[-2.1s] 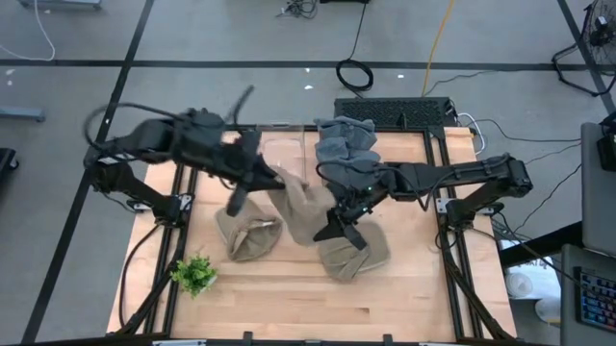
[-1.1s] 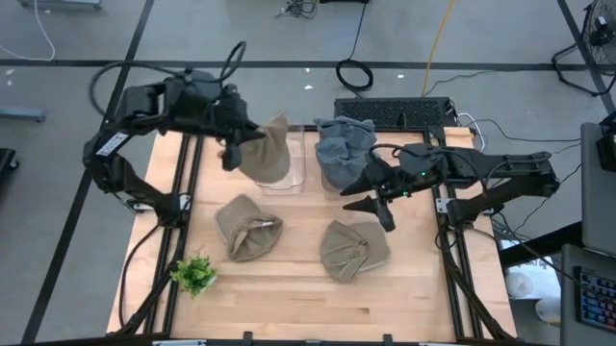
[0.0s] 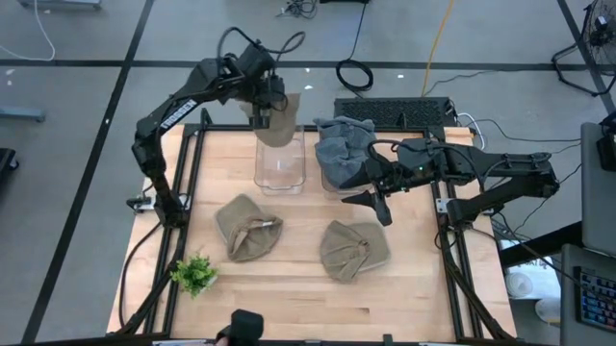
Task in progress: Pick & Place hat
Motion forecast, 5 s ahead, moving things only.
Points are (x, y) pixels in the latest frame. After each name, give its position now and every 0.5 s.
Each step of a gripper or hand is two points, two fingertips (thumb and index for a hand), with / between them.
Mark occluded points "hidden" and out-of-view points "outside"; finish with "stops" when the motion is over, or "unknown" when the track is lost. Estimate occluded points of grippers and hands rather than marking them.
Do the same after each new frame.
tan baseball cap: (273, 118) (280, 123) (281, 133) stops
human hand: (229, 343)/(225, 337) (244, 334)/(238, 332) (242, 329)/(236, 330) (231, 329)/(231, 317) outside outside outside outside outside outside outside
robot's left gripper: (273, 98)/(273, 100) (284, 106)/(284, 108) (282, 120)/(282, 121) (278, 109)/(278, 115) (270, 96)/(273, 116) (255, 97)/(265, 118) (263, 139)/(269, 156) (262, 188)/(265, 201) (262, 214)/(264, 227) (258, 225)/(259, 239) (255, 228)/(256, 244)
robot's right gripper: (342, 201)/(341, 189) (343, 201)/(341, 189) (340, 195)/(339, 183) (337, 191)/(337, 179) (337, 191)/(337, 179) (337, 190)/(336, 177) (335, 181)/(336, 170) (346, 216)/(342, 193) (372, 266)/(365, 243) (374, 292)/(370, 272) (376, 283)/(374, 264)

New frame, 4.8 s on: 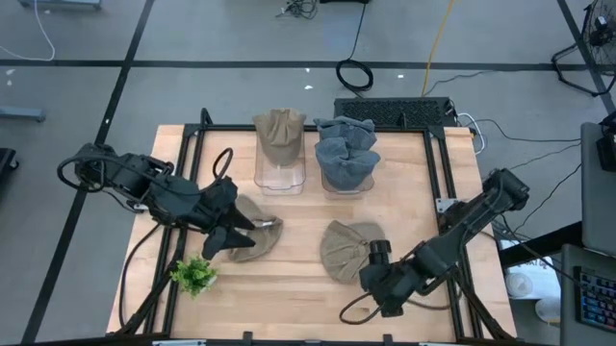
tan baseball cap: (353, 250) (352, 249) (351, 248) (341, 241) (323, 222) (305, 200) (300, 184) (296, 192) (296, 194) (291, 196) (278, 180)
robot's left gripper: (256, 228)/(256, 244) (256, 228)/(255, 245) (255, 228)/(255, 245) (256, 228)/(251, 248) (262, 200)/(259, 223) (264, 168)/(264, 192) (270, 170)/(269, 195) (278, 177)/(276, 201) (275, 190)/(274, 201) (274, 193)/(274, 194) (265, 154)/(265, 156)
robot's right gripper: (370, 291)/(367, 271) (380, 274)/(379, 256) (377, 262)/(377, 257) (373, 258)/(373, 258) (350, 239)/(350, 239) (338, 217)/(338, 217) (326, 204)/(326, 204) (324, 210)/(324, 210) (324, 210)/(324, 210) (324, 211)/(324, 210) (338, 217)/(336, 206)

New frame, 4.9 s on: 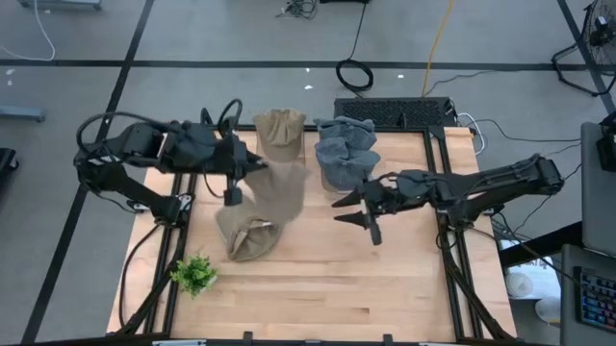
tan baseball cap: (277, 189) (281, 152) (280, 144) (280, 145) (281, 150) stops
robot's left gripper: (268, 161)/(269, 163) (266, 133)/(267, 135) (276, 127)/(276, 128) (278, 130)/(278, 132) (277, 137)/(278, 138) (277, 124)/(281, 141) (277, 129)/(283, 151) (265, 171)/(272, 190) (258, 208)/(268, 225) (248, 233)/(256, 251) (247, 240)/(252, 256)
robot's right gripper: (334, 218)/(332, 207) (355, 211)/(351, 197) (357, 209)/(353, 194) (356, 210)/(352, 195) (356, 209)/(352, 195) (355, 211)/(351, 196) (353, 209)/(350, 195) (351, 199)/(349, 185) stops

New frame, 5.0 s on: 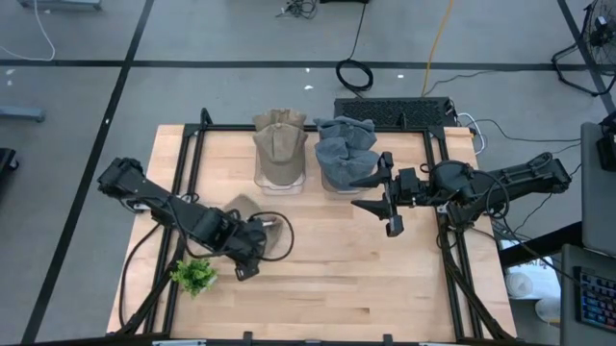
tan baseball cap: (248, 229) (248, 229) (248, 229) (252, 231) (263, 233) (277, 231) (284, 227) (288, 214) (291, 195) (297, 182) (308, 178)
robot's left gripper: (247, 240)/(252, 256) (246, 247)/(248, 263) (253, 248)/(255, 264) (256, 256)/(257, 261) (264, 259)/(264, 259) (271, 244)/(271, 244) (274, 231)/(274, 231) (270, 191)/(270, 191) (274, 172)/(274, 172) (281, 168)/(281, 168) (281, 158)/(281, 158)
robot's right gripper: (351, 201)/(349, 185) (351, 201)/(349, 185) (351, 201)/(349, 185) (351, 201)/(349, 185) (351, 197)/(350, 181) (351, 196)/(350, 180) (351, 186)/(351, 170) (348, 186)/(348, 165) (329, 195)/(329, 175) (318, 208)/(311, 190) (317, 196)/(315, 189)

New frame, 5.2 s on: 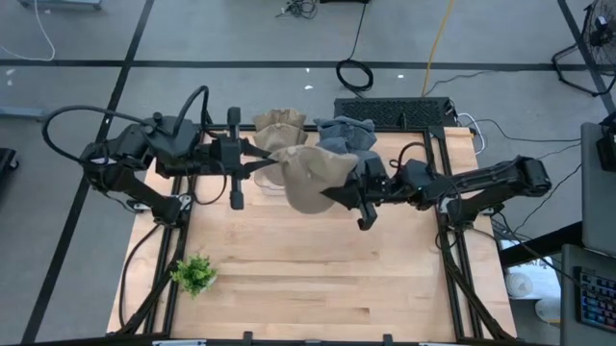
tan baseball cap: (312, 177) (324, 179) (322, 186) (320, 194) (315, 198) (300, 185) (285, 173) (281, 162) (280, 151) (280, 143) (283, 154)
robot's left gripper: (282, 157)/(282, 159) (278, 154)/(279, 168) (277, 164)/(276, 192) (291, 173)/(290, 200) (295, 180)/(294, 196) (294, 188)/(294, 190) (284, 166)/(284, 166) (272, 144)/(272, 145) (270, 124)/(270, 125) (279, 133)/(278, 133) (283, 146)/(282, 147)
robot's right gripper: (320, 188)/(320, 187) (338, 193)/(338, 193) (345, 201)/(345, 201) (333, 210)/(333, 210) (333, 211)/(333, 211) (333, 212)/(333, 211) (354, 207)/(352, 199) (373, 194)/(371, 186) stops

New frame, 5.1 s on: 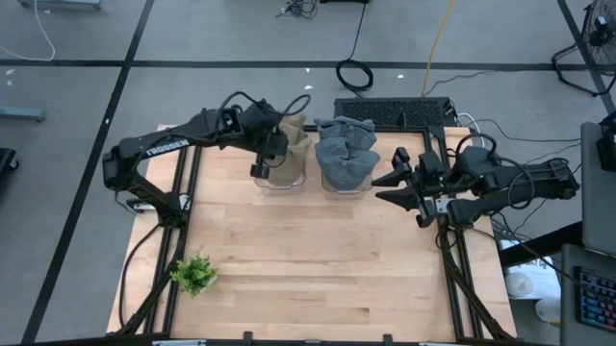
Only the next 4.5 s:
robot's left gripper: (284, 149)/(284, 149) (288, 158)/(288, 158) (285, 161)/(284, 162) (274, 132)/(276, 144) (259, 121)/(264, 135) (240, 142)/(240, 155) (243, 175)/(240, 191) (227, 186)/(223, 200) (224, 182)/(222, 196) (226, 187)/(224, 200)
robot's right gripper: (375, 193)/(372, 184) (372, 192)/(369, 183) (371, 190)/(368, 181) (371, 190)/(368, 182) (371, 190)/(368, 181) (368, 197)/(366, 188) (377, 219)/(373, 211) (384, 206)/(381, 198) stops

